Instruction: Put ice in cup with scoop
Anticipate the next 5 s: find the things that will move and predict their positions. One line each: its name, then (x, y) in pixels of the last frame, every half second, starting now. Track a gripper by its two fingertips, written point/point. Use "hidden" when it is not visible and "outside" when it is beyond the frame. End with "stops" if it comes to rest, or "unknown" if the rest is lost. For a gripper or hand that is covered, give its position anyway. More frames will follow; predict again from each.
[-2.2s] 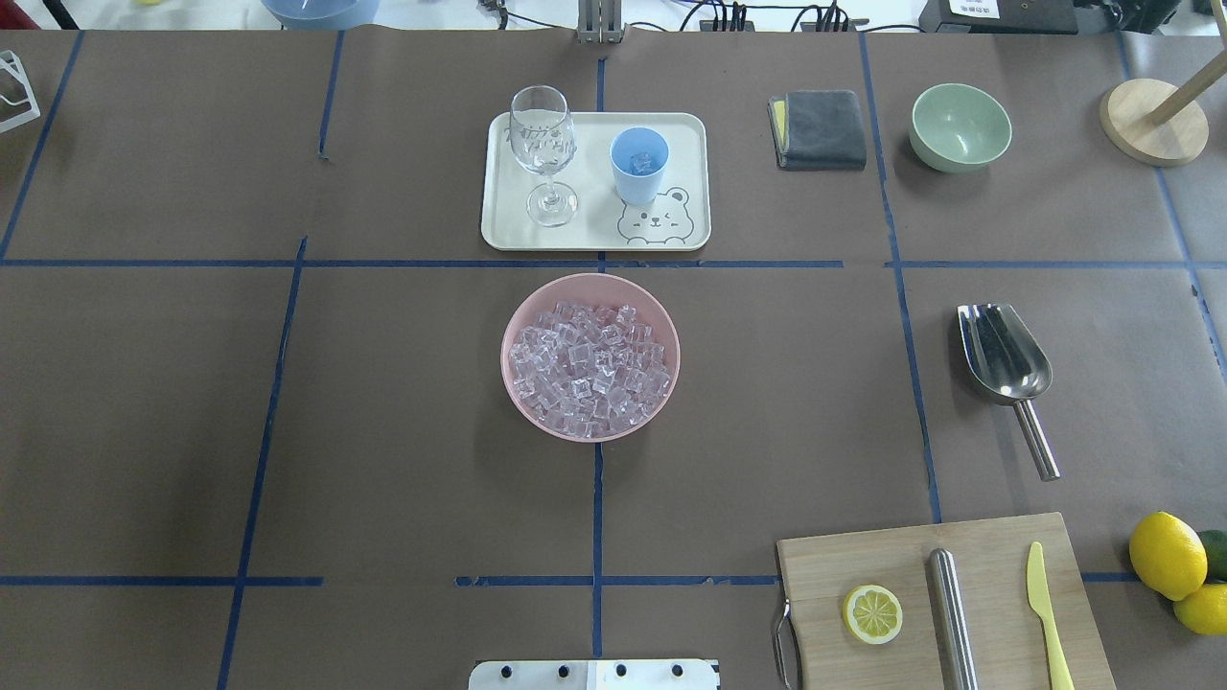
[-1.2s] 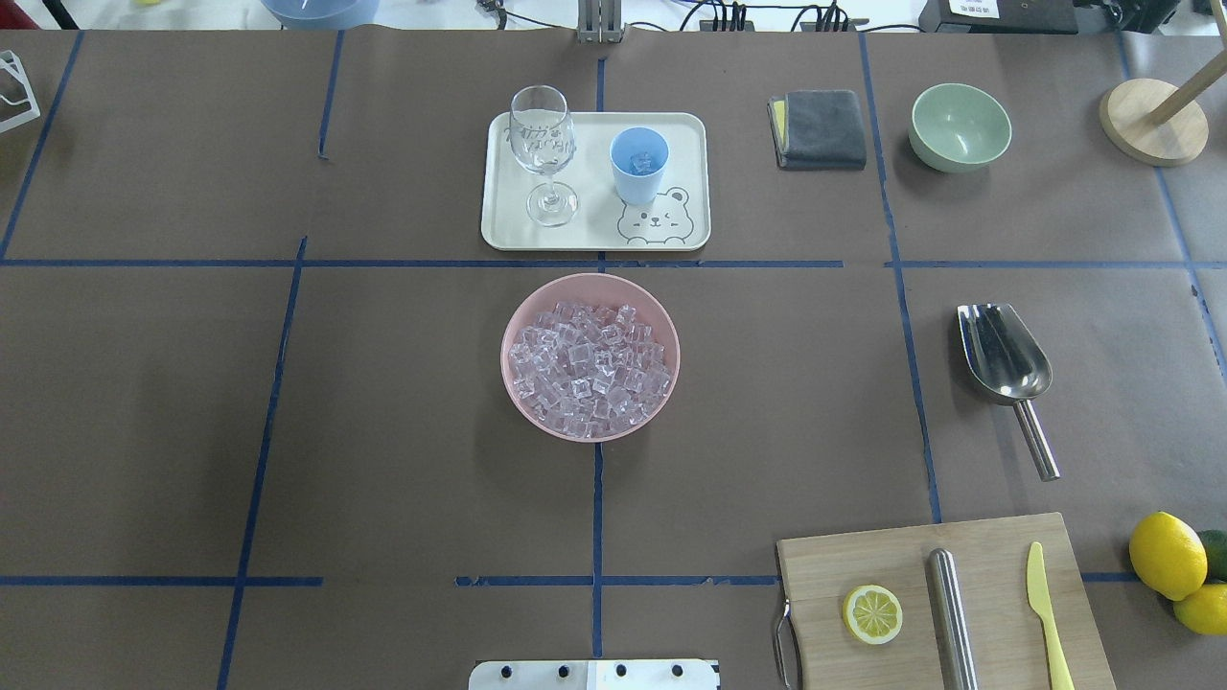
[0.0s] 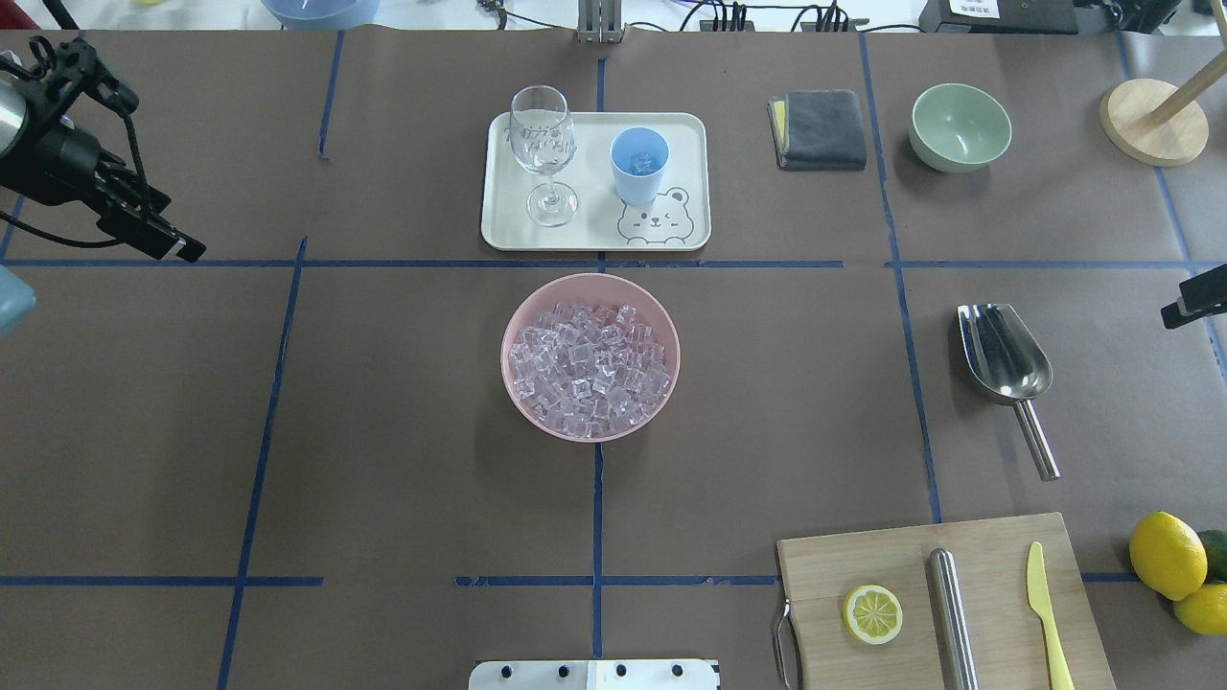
metal scoop: (1008, 372) (1008, 372) (1008, 372) (1008, 372) (1008, 372) (1008, 372) (1011, 344) (1013, 307) (1016, 270) (984, 273) (951, 275)
robot's left gripper: (169, 211)/(200, 255) (196, 216)/(224, 262) (218, 230)/(245, 276) (231, 242)/(256, 287) (242, 249)/(267, 294) (243, 250)/(268, 295) (246, 251)/(271, 296) (250, 255)/(275, 300) (253, 254)/(278, 299) (275, 239)/(301, 286) (317, 242)/(339, 298)
robot's right gripper: (1163, 322)/outside (1069, 400)/(1147, 401) (1015, 432)/(1088, 434) (989, 436)/(1060, 437) (991, 450)/(1048, 449) (1002, 455)/(1038, 454) (1016, 455)/(1032, 455) (1012, 418)/(1029, 417) (1010, 374)/(1027, 373) (1020, 382)/(1036, 374) (1013, 362)/(1026, 349)

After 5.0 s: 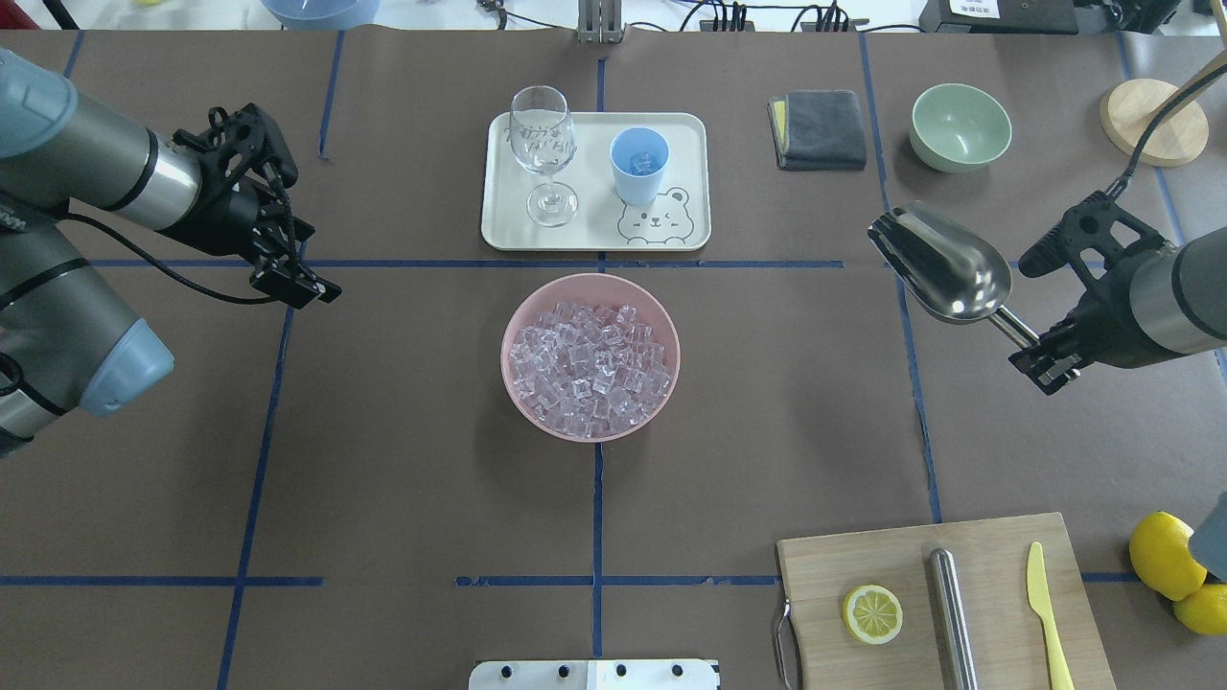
metal scoop: (955, 276) (895, 267) (834, 258) (784, 275) (758, 288) (732, 300) (708, 317) (691, 334) (683, 345) (674, 354) (673, 354)
robot's left gripper: (313, 241)/(335, 296) (374, 275)/(386, 338) (414, 310)/(421, 374) (455, 329)/(458, 397) (467, 333)/(469, 400) (476, 339)/(478, 406) (482, 342)/(484, 409) stops
robot's right gripper: (1013, 364)/(1026, 352) (982, 307)/(992, 291) (944, 290)/(950, 271) (888, 305)/(892, 285) (857, 312)/(859, 291) (832, 319)/(831, 298) (807, 306)/(806, 286) (799, 313)/(797, 293) (790, 329)/(787, 309) (781, 340)/(778, 320) (779, 334)/(775, 314)

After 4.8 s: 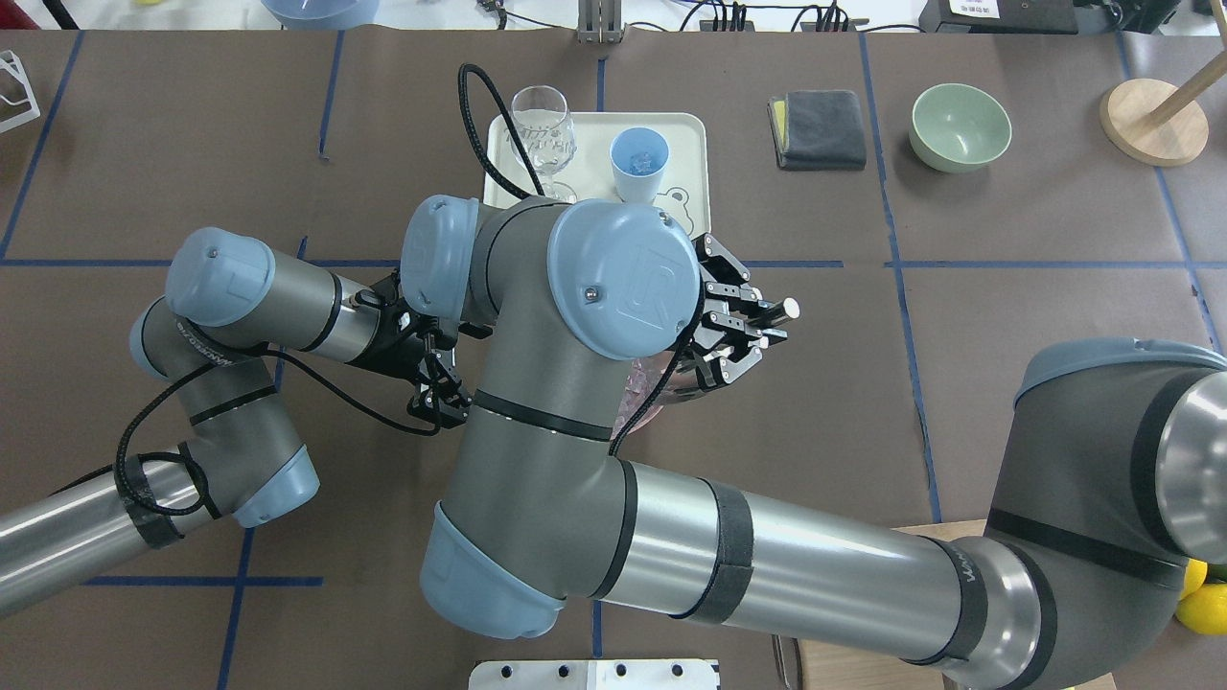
metal scoop: (671, 357) (678, 350) (674, 351) (660, 354) (654, 358) (648, 358) hidden (648, 368) stops
robot's left gripper: (487, 340)/(489, 408) (486, 341)/(488, 408) (490, 339)/(491, 407) (495, 337)/(496, 405) (510, 329)/(512, 398) stops
robot's right gripper: (778, 338)/(775, 318) (786, 328)/(782, 308) (780, 330)/(777, 310) (761, 334)/(758, 314) (754, 341)/(751, 321) (741, 344)/(738, 325) (749, 349)/(745, 330) (773, 360)/(769, 341) (763, 360)/(760, 341) (755, 357)/(752, 338) (747, 359)/(745, 341)

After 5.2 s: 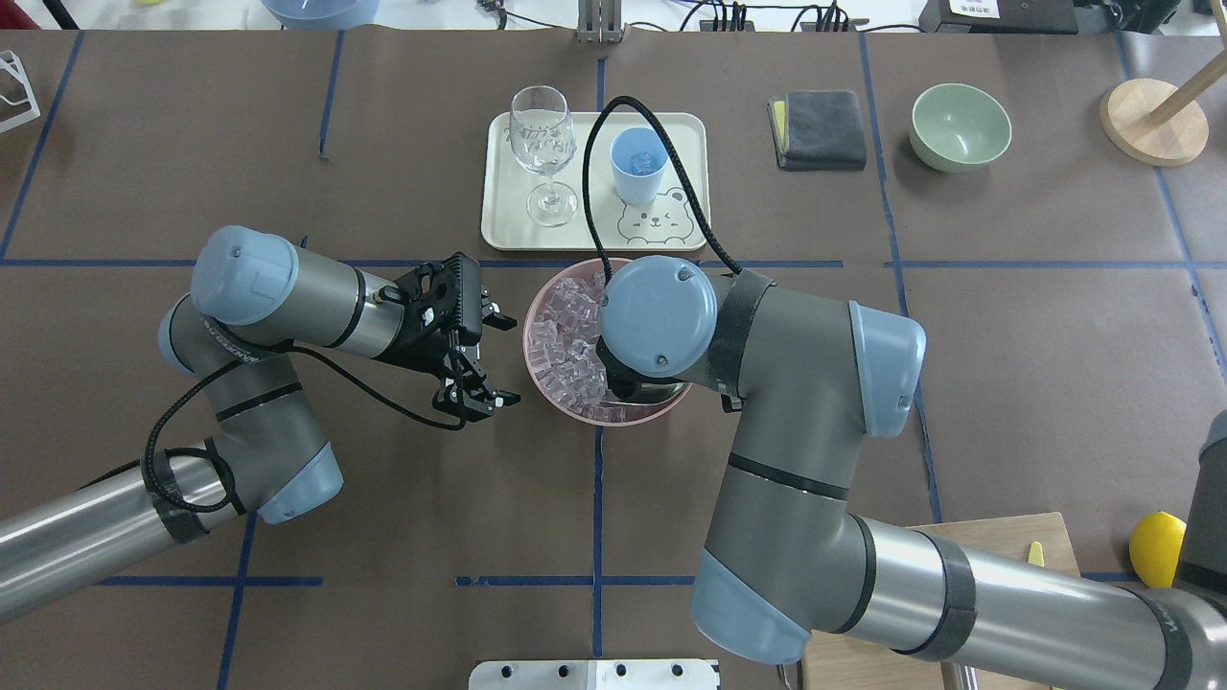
metal scoop: (656, 366) (656, 361) (656, 356) (654, 349) (655, 345) (661, 327) (675, 288) (691, 236) (724, 185) (769, 152) (798, 137)
robot's left gripper: (512, 332)/(514, 400) (513, 330)/(515, 399) (515, 329)/(517, 398) (514, 328)/(517, 397) (514, 324)/(517, 392) (513, 322)/(517, 391) (509, 321)/(513, 390) (482, 302)/(489, 369) (414, 251)/(427, 316) (306, 180)/(333, 241) (125, 115)/(171, 170)
robot's right gripper: (747, 360)/(744, 342) (744, 360)/(742, 342) (747, 359)/(746, 342) (744, 360)/(744, 343) (744, 361)/(744, 344) (750, 354)/(751, 337) (765, 323)/(766, 306) (783, 284)/(785, 268) (805, 247)/(810, 231) (856, 231)/(864, 216) (874, 227)/(886, 214)

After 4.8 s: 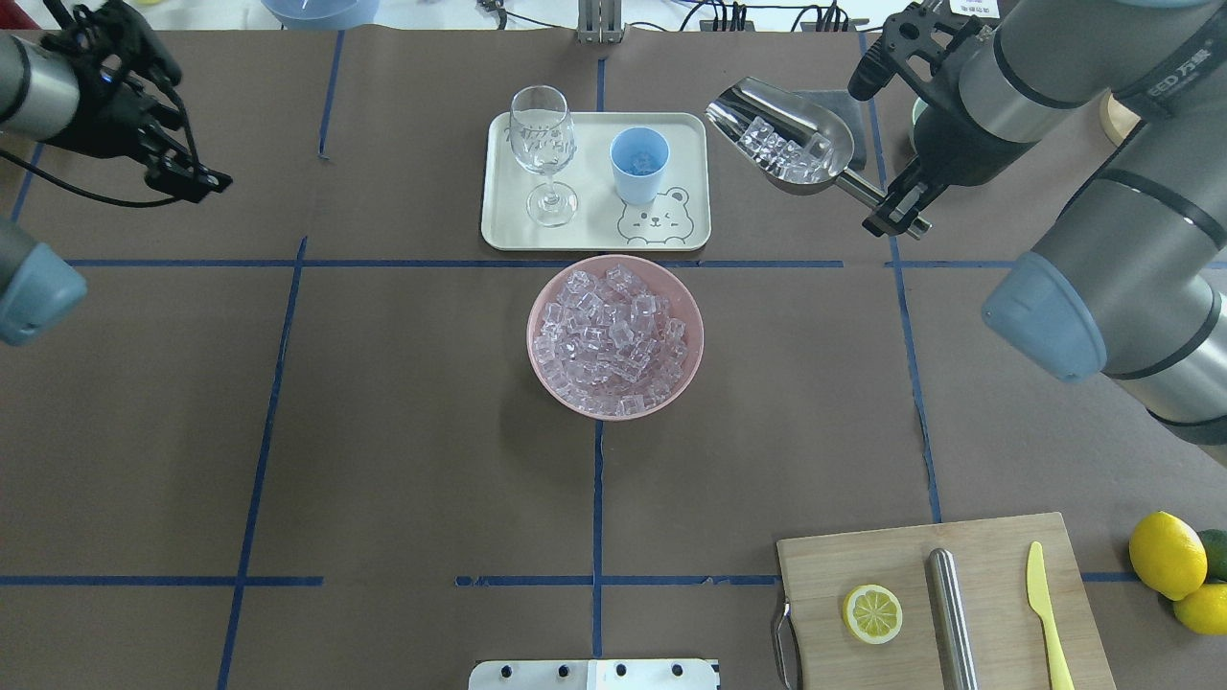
metal scoop: (796, 144) (795, 127) (768, 136) (754, 154) (735, 160) (711, 163) (700, 165) hidden hidden hidden (907, 153)
robot's left gripper: (185, 130)/(225, 188) (37, 125)/(90, 176) outside outside outside outside stops
robot's right gripper: (869, 230)/(879, 217) (857, 213)/(870, 201) (823, 219)/(836, 208) (810, 229)/(824, 219) (793, 237)/(807, 228) (761, 234)/(776, 224) (750, 235)/(765, 225) (735, 226)/(751, 216) (739, 228)/(755, 218) (801, 239)/(818, 229) (943, 242)/(960, 232)

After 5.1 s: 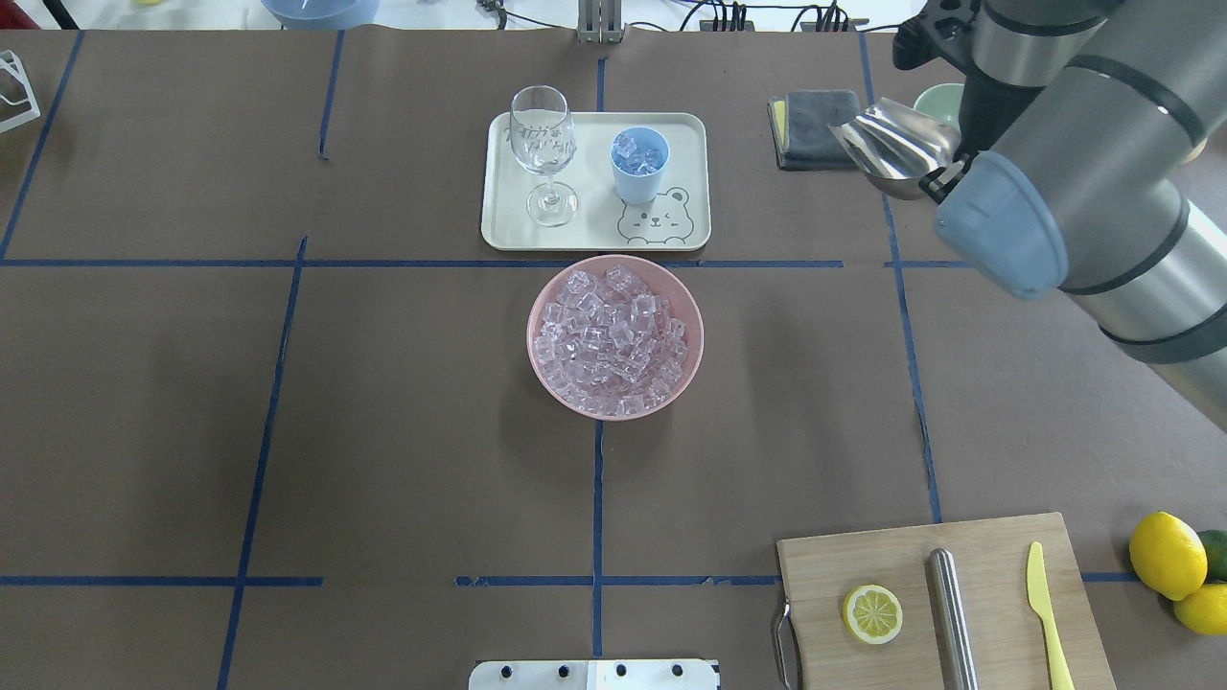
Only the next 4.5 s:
metal scoop: (907, 153) (1009, 176) (1058, 229) (1060, 287) (1030, 346) (1009, 368) (1002, 377) stops
robot's right gripper: (966, 240)/(984, 231) (1063, 259)/(1084, 253) (1085, 322)/(1106, 319) (1069, 376)/(1089, 375) (1034, 433)/(1052, 433) (1007, 456)/(1025, 457) (1005, 462)/(1022, 462) (990, 460)/(1034, 461) (1015, 398)/(1093, 401) (1140, 334)/(1214, 324)

